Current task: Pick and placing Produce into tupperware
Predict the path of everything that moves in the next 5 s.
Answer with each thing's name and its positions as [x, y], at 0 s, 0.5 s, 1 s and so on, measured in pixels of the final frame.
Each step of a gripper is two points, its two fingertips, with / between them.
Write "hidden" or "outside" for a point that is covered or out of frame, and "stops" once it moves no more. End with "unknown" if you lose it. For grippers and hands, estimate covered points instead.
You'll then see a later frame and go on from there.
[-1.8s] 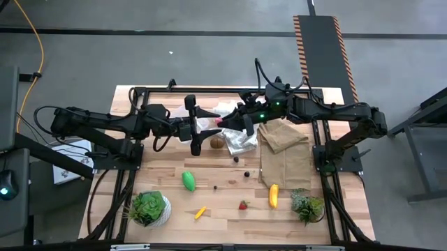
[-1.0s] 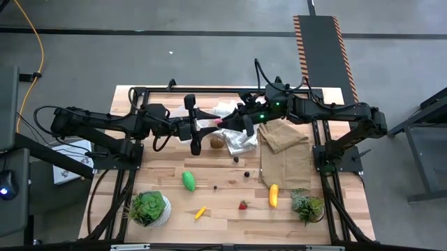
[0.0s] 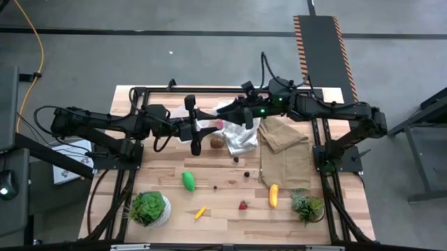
small pink fruit: [219, 123] [216, 119] [206, 103] [193, 97] hidden hidden hidden hidden [179, 130] stops
robot's left gripper: [221, 119]/[222, 127] [219, 114]/[221, 122] [205, 98]/[209, 104] [189, 98]/[192, 103] [182, 111]/[185, 115] [181, 120]/[184, 123] [181, 125]/[185, 128] [183, 125]/[187, 129] [185, 128]/[190, 133] [195, 132]/[196, 134] [189, 116]/[190, 119]
robot's right gripper: [217, 115]/[217, 111] [227, 74]/[225, 68] [224, 75]/[225, 70] [223, 77]/[225, 71] [222, 80]/[224, 75] [221, 85]/[223, 79] [221, 88]/[223, 82] [221, 89]/[223, 83] [220, 90]/[223, 84] [233, 98]/[234, 90] [238, 119]/[240, 112]

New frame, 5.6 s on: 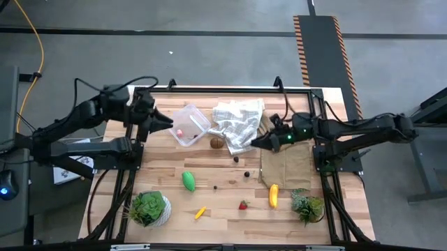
robot's left gripper: [173, 123]/[173, 126] [173, 140]/[173, 144] [172, 145]/[171, 150] [171, 148]/[170, 153] [167, 156]/[165, 161] [166, 157]/[164, 162] [166, 157]/[164, 162] [166, 157]/[164, 162] [166, 157]/[164, 162] [167, 156]/[164, 161] [168, 153]/[166, 158]
robot's right gripper: [250, 145]/[251, 143] [261, 161]/[267, 160] [267, 189]/[275, 188] [267, 197]/[277, 196] [266, 193]/[281, 193] [264, 190]/[277, 192] [266, 195]/[279, 198] [267, 196]/[277, 198] [270, 196]/[276, 197] [265, 192]/[270, 194] [243, 184]/[248, 185]

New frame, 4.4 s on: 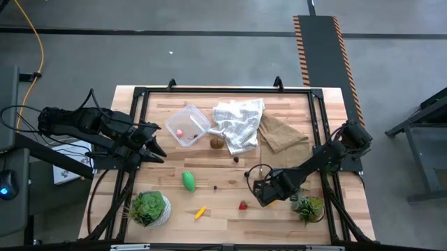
yellow banana: [270, 194] hidden [225, 155] [212, 145] [205, 139] [202, 133] [201, 129] [200, 124] stops
robot's left gripper: [166, 157]/[164, 162] [168, 154]/[166, 159] [170, 149]/[169, 154] [173, 142]/[173, 146] [179, 140]/[178, 143] [190, 134]/[188, 142] [195, 128]/[192, 136] [198, 126]/[195, 135] [202, 127]/[198, 135] stops
robot's right gripper: [267, 193]/[272, 195] [247, 187]/[253, 188] [219, 157]/[224, 156] [205, 146]/[209, 144] [200, 136]/[203, 133] [198, 133]/[201, 129] [196, 123]/[199, 119] stops

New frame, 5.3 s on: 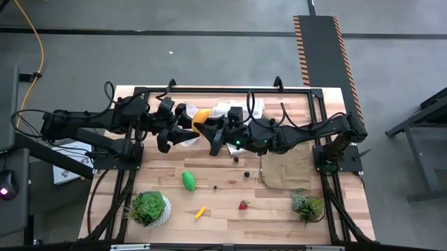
yellow banana: [200, 122] [200, 122] [200, 123] [200, 123] [200, 123] [200, 121] [197, 108] [190, 103] [183, 105] [185, 114] [187, 122]
robot's left gripper: [203, 126]/[200, 135] [203, 128]/[201, 133] [203, 128]/[201, 133] [203, 128]/[201, 133] [203, 127]/[201, 132] [203, 128]/[202, 133] [201, 112]/[201, 116] [189, 107]/[190, 111] [178, 109]/[180, 112] [179, 117]/[181, 120] [181, 125]/[184, 129]
robot's right gripper: [195, 123]/[198, 119] [195, 123]/[198, 119] [195, 123]/[198, 119] [194, 124]/[199, 116] [195, 108]/[201, 101] [207, 85]/[212, 78] [213, 80]/[219, 71] [202, 106]/[210, 101] [215, 127]/[225, 123] [228, 138]/[238, 134] [228, 140]/[238, 135]

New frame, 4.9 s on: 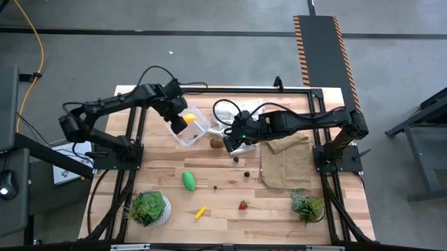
robot's left gripper: [181, 123]/[183, 127] [185, 127]/[187, 130] [185, 126]/[189, 131] [187, 127]/[190, 132] [193, 121]/[194, 126] [205, 136]/[202, 144] [213, 134]/[210, 146] [213, 129]/[212, 139] [220, 128]/[219, 139] [222, 131]/[221, 141] [217, 136]/[217, 145]
robot's right gripper: [228, 140]/[239, 136] [228, 141]/[238, 137] [229, 142]/[239, 137] [230, 140]/[240, 135] [235, 139]/[245, 132] [253, 143]/[263, 135] [257, 142]/[267, 135] [264, 136]/[275, 130] [275, 132]/[286, 126] stops

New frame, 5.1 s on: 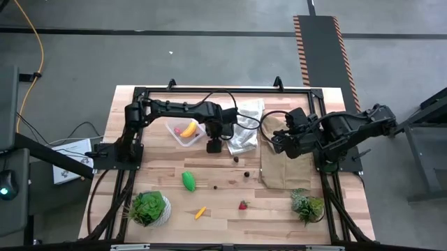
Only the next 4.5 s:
robot's left gripper: [218, 136]/[217, 145] [218, 139]/[218, 148] [214, 140]/[214, 149] [213, 140]/[212, 149] [211, 138]/[210, 150] [210, 139]/[209, 149] [210, 141]/[209, 150] [211, 146]/[210, 155] [212, 152]/[210, 161] [223, 145]/[221, 154]

